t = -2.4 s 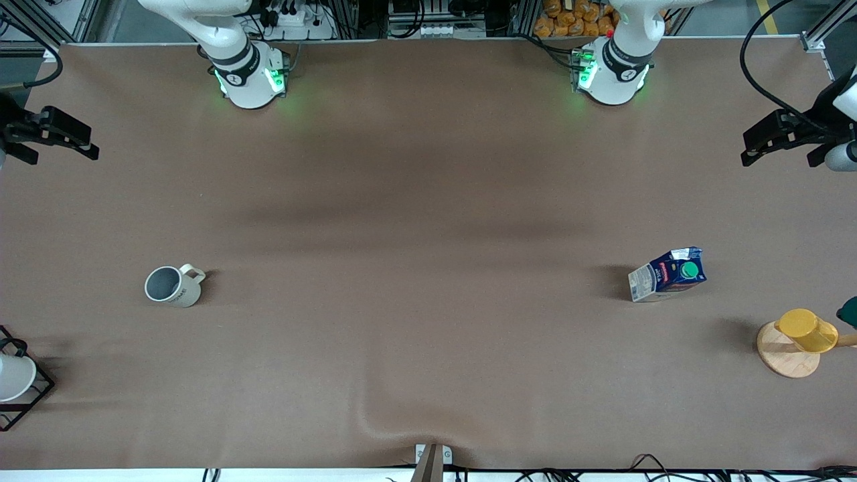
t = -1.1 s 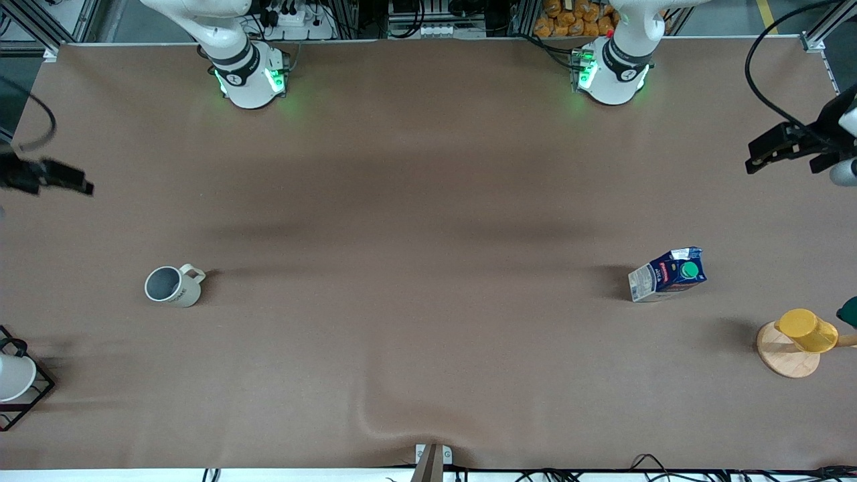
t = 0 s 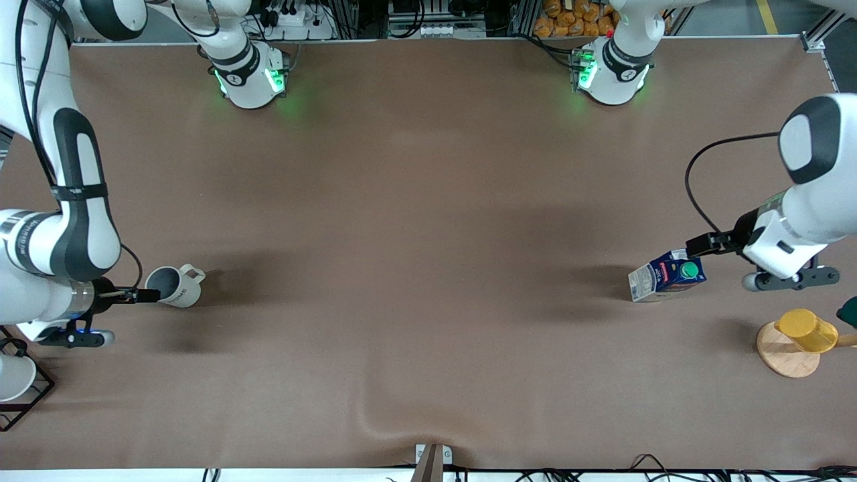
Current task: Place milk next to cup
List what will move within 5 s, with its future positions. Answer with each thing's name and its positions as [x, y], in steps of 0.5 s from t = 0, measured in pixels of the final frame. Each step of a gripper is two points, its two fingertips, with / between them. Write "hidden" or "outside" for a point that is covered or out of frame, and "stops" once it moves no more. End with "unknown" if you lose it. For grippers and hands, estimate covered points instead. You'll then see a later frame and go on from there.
grey mug: [173, 285] [173, 285] [173, 285] [188, 295] [250, 301] [327, 292] [400, 264] [428, 251] stops
blue and white milk carton: [667, 274] [667, 274] [667, 274] [667, 274] [670, 275] [671, 269] [647, 251] [637, 242] [633, 238] [610, 231] [544, 203]
robot's left gripper: [690, 255]/[734, 250] [675, 269]/[716, 262] [664, 271]/[704, 266] [657, 272]/[694, 268] [663, 271]/[683, 269] [678, 264]/[696, 261] [650, 242]/[667, 240] [639, 233]/[657, 231] [638, 231]/[656, 228] [614, 223]/[632, 220] [544, 191]/[561, 188]
robot's right gripper: [117, 292]/[155, 294] [132, 280]/[166, 282] [151, 288]/[168, 289] [163, 303]/[164, 302] [232, 306]/[233, 305] [314, 290]/[315, 291] [389, 257]/[390, 258] [415, 239]/[416, 240] [418, 242]/[419, 243] [410, 244]/[424, 256] [311, 247]/[346, 269]

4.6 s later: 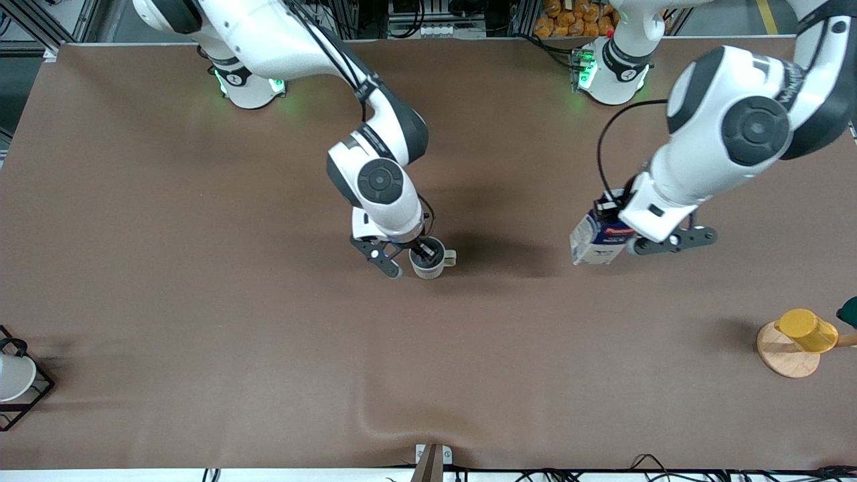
blue and white milk carton: [603, 229] [527, 195] [465, 182] [441, 189] [436, 203] stops
robot's left gripper: [601, 219]/[619, 216] [528, 183]/[545, 180] [457, 164]/[473, 162] [433, 176]/[449, 174] [433, 190]/[448, 189] [429, 196]/[446, 195] [417, 199]/[451, 196] [418, 203]/[460, 200] [493, 204]/[539, 191] [566, 219]/[614, 207] [638, 191]/[693, 188]
robot's right gripper: [403, 240]/[423, 256] [273, 256]/[309, 277] [187, 255]/[227, 270] [139, 238]/[185, 242] [70, 212]/[123, 211] [44, 180]/[100, 179] [27, 168]/[83, 171] [22, 166]/[77, 172] [36, 164]/[91, 171] [28, 160]/[86, 164] [36, 161]/[94, 159]

